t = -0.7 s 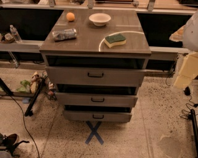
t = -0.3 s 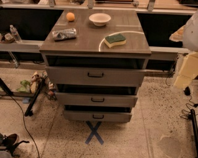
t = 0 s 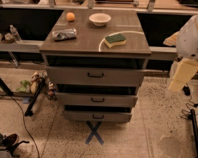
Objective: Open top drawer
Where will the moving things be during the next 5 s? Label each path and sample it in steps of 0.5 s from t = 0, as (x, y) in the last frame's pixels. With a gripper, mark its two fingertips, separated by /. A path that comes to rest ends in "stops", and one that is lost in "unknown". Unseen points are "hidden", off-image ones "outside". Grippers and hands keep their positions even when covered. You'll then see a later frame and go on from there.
gray drawer with black handle: (95, 72) (95, 72) (95, 72) (95, 72) (95, 72) (95, 72) (95, 72) (95, 72) (95, 77) (95, 81) (94, 81)
robot gripper with yellow fingers: (164, 43)/(171, 93) (147, 54)/(156, 99) (137, 59)/(146, 101) (129, 60)/(137, 99) (116, 61)/(123, 95) (112, 62)/(119, 93) (110, 64)/(116, 91) (109, 67)/(114, 89) (111, 74)/(115, 87) (114, 82)/(117, 88) (118, 82)/(120, 86)

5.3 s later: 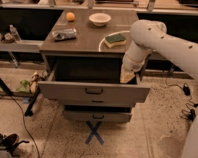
gray drawer with black handle: (94, 81) (94, 81) (94, 82) (94, 82) (94, 82) (94, 82) (94, 83) (94, 85) (94, 86) stops
robot gripper with yellow fingers: (121, 80)/(123, 83) (119, 75)/(123, 83) (118, 69)/(123, 84) (116, 74)/(118, 77) (112, 79)/(113, 81) (108, 83)/(110, 86) (105, 85)/(107, 88) (104, 88)/(105, 90) (104, 89)/(106, 92) (109, 80)/(111, 82) (119, 66)/(121, 69)

